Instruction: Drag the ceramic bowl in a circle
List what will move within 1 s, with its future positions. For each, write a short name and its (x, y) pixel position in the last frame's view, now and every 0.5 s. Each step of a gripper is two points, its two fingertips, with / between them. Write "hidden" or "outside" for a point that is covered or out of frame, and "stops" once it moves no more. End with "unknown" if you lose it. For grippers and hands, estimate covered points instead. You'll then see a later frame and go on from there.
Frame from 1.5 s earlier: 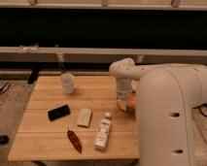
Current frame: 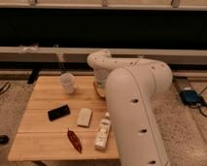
orange ceramic bowl: (106, 88) (108, 94) (111, 95)
robot's right gripper: (101, 99)/(103, 94) (103, 109)/(108, 97) (106, 111)/(112, 98)

